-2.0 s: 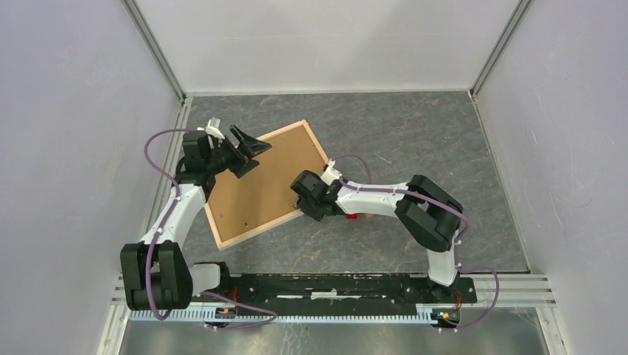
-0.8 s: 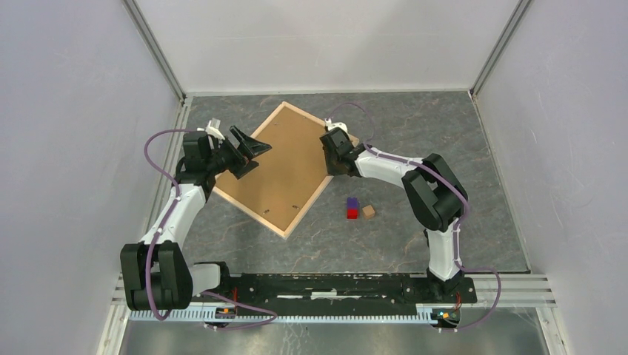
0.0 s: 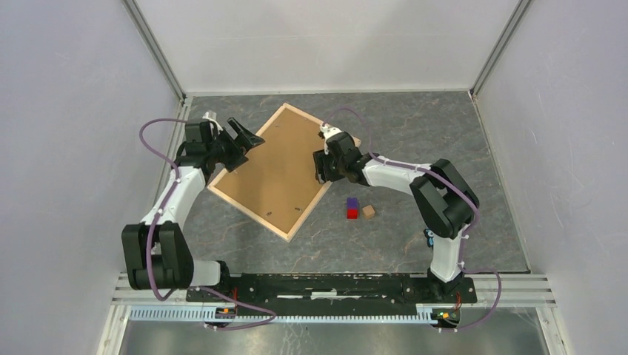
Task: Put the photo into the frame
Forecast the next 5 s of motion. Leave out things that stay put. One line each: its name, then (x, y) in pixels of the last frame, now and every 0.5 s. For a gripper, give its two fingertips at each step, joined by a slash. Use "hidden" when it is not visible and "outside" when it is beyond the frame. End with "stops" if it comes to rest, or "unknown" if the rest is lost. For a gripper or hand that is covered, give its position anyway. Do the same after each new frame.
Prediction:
wooden picture frame: (284, 170) (284, 170) (284, 170) (286, 186) (285, 187) (285, 187) (285, 187) (285, 187) (285, 187) (283, 184) (281, 181)
robot's left gripper: (248, 157)/(263, 141) (238, 144)/(253, 127) (239, 153)/(254, 136) (235, 188)/(250, 169) (229, 197)/(244, 177) (229, 206)/(243, 184) stops
robot's right gripper: (318, 176)/(332, 172) (321, 183)/(345, 181) (316, 178)/(339, 177) (321, 176)/(339, 175) (318, 166)/(341, 163) (322, 157)/(341, 155) (331, 155)/(340, 155) (334, 155)/(340, 154) (324, 164)/(340, 160) (311, 156)/(328, 152) (317, 187)/(337, 173)

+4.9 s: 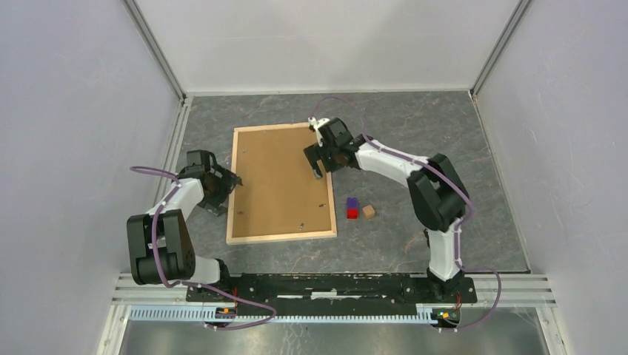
robot's right gripper: (315, 174)/(337, 163) (326, 211)/(342, 199) (323, 209)/(337, 200) (324, 204)/(333, 199) (322, 204)/(334, 198) (323, 203)/(334, 199) (325, 200)/(332, 198) (316, 202)/(333, 197) (317, 202)/(332, 198) stops

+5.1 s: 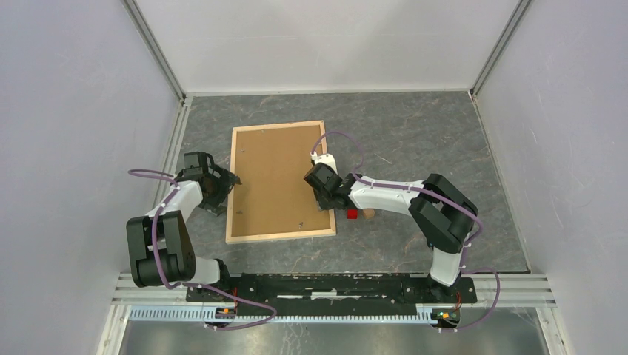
wooden picture frame: (280, 180) (280, 180) (280, 180) (280, 177) (275, 174) (269, 179) (266, 184) stops
robot's left gripper: (228, 206)/(240, 184) (228, 206)/(240, 184) (228, 206)/(240, 184) (230, 204)/(242, 182) (233, 209)/(244, 187) (249, 232)/(264, 213) (246, 201)/(263, 185) (254, 176)/(273, 164) (260, 163)/(281, 155) (262, 166)/(283, 159) (262, 166)/(283, 160)
robot's right gripper: (322, 203)/(332, 200) (326, 203)/(332, 200) (318, 205)/(332, 196) (313, 193)/(332, 184) (307, 179)/(326, 172) (294, 164)/(313, 156) (304, 180)/(329, 169) (328, 193)/(354, 189) (322, 193)/(343, 197) (327, 194)/(344, 198) (332, 187)/(344, 188)

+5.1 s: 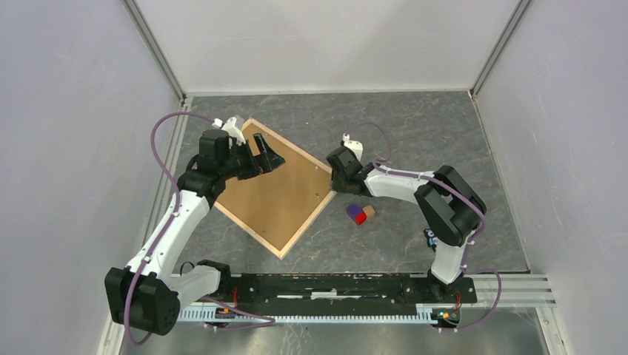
robot's left gripper: (262, 167)/(283, 160) (261, 168)/(282, 162) (240, 151)/(262, 139) (208, 167)/(228, 151) (204, 171)/(222, 157) (213, 169)/(225, 161) stops
robot's right gripper: (335, 184)/(343, 185) (339, 169)/(346, 168) (337, 163)/(343, 160) (334, 165)/(348, 156) (326, 174)/(343, 166) (332, 178)/(349, 171) (333, 175)/(350, 170) (327, 177)/(345, 172) (329, 173)/(342, 171) (330, 175)/(343, 175) (332, 175)/(342, 176)

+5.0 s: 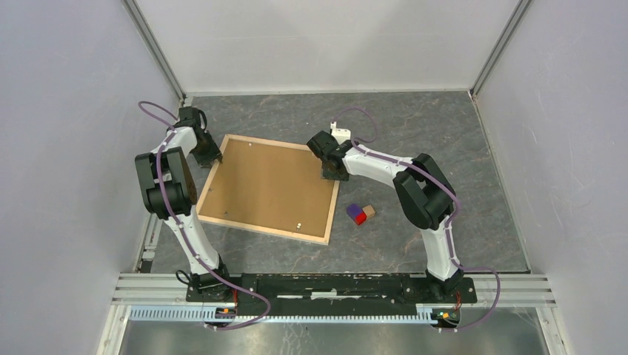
robot's left gripper: (213, 166)/(221, 162) (213, 166)/(221, 162) (214, 166)/(221, 162) (214, 166)/(221, 162) (214, 166)/(221, 162) (214, 166)/(221, 162) (214, 166)/(221, 162) (214, 166)/(221, 162) (210, 169)/(230, 157) (241, 135)/(263, 123) (258, 138)/(278, 129)
robot's right gripper: (332, 176)/(342, 176) (332, 175)/(344, 177) (331, 175)/(346, 175) (331, 175)/(344, 175) (332, 173)/(342, 174) (336, 174)/(341, 174) (336, 174)/(342, 174) (339, 174)/(340, 174) (339, 167)/(341, 166) (339, 151)/(340, 150) (338, 155)/(353, 148)

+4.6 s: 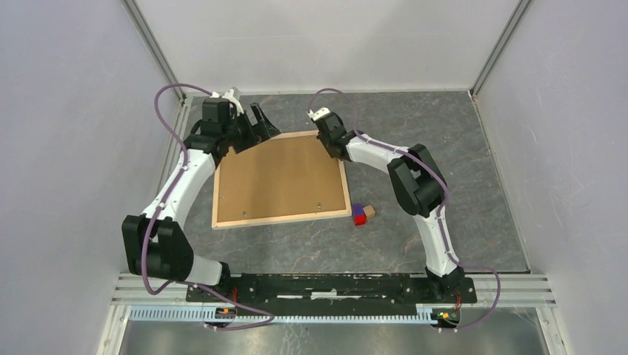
wooden picture frame: (280, 178) (280, 178) (280, 178) (280, 178) (280, 178) (271, 176) (266, 176) (264, 176) (264, 176) (264, 177) (280, 186)
robot's left gripper: (257, 141)/(277, 131) (256, 134)/(277, 125) (261, 137)/(282, 129) (262, 137)/(283, 129) (266, 136)/(287, 129) stops
robot's right gripper: (337, 148)/(341, 146) (341, 161)/(358, 155) (332, 206)/(351, 210) (334, 214)/(346, 223) (333, 210)/(340, 217) (335, 202)/(336, 202) (338, 164)/(338, 164) (328, 141)/(328, 141) (323, 155)/(336, 154) (320, 167)/(324, 167) (330, 165)/(332, 165)

